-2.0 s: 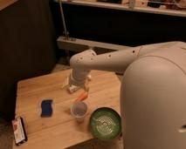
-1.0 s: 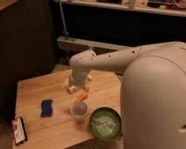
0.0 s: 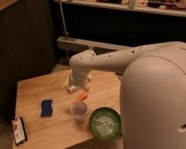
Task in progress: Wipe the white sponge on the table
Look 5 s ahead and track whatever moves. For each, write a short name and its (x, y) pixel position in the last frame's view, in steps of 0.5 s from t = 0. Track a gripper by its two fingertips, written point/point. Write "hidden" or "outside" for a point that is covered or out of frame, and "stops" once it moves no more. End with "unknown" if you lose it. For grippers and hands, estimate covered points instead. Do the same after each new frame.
robot's right gripper: (63, 89)/(83, 90) (55, 86)/(75, 85) (41, 88)/(61, 85) (37, 99)/(57, 93) (37, 105)/(57, 99) (35, 109)/(55, 102) (37, 109)/(52, 103) (37, 109)/(51, 104) (38, 110)/(52, 104) (38, 110)/(51, 105) (40, 109)/(49, 105)

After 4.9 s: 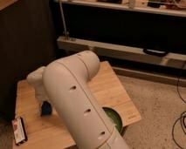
blue and white sponge: (46, 109) (49, 106) (51, 107) (53, 113) (51, 117) (46, 113) (46, 106) (54, 105) (60, 108) (53, 114) (48, 117)
robot's right gripper: (40, 109)/(49, 105) (40, 107)/(50, 104) (48, 104)/(57, 101) (51, 111)/(60, 108) (44, 117)/(53, 113) (35, 115)/(44, 110) (38, 107)/(47, 103) (50, 102)/(58, 99) (53, 107)/(62, 104) (45, 118)/(54, 114) (38, 118)/(47, 113)

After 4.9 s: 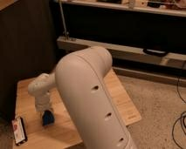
blue and white sponge: (48, 118) (45, 112) (49, 106) (57, 102) (59, 106) (52, 110) (44, 113) (46, 109) (52, 107) (54, 114) (55, 120)
robot's right gripper: (40, 119)/(49, 113) (34, 115)/(43, 109) (41, 104)/(50, 100) (52, 101)/(61, 98) (53, 108)/(62, 104) (44, 120)/(54, 115) (35, 118)/(44, 112) (36, 110)/(45, 105) (48, 103)/(57, 100) (54, 109)/(63, 106) (47, 121)/(57, 116)

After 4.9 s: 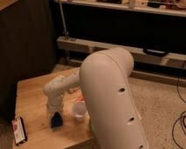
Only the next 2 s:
blue and white sponge: (57, 120) (49, 119) (41, 117) (44, 108) (52, 108)
robot's right gripper: (48, 119)/(58, 115) (40, 124)/(50, 118) (33, 119)/(39, 115) (40, 106)/(44, 104) (51, 104)/(55, 102)

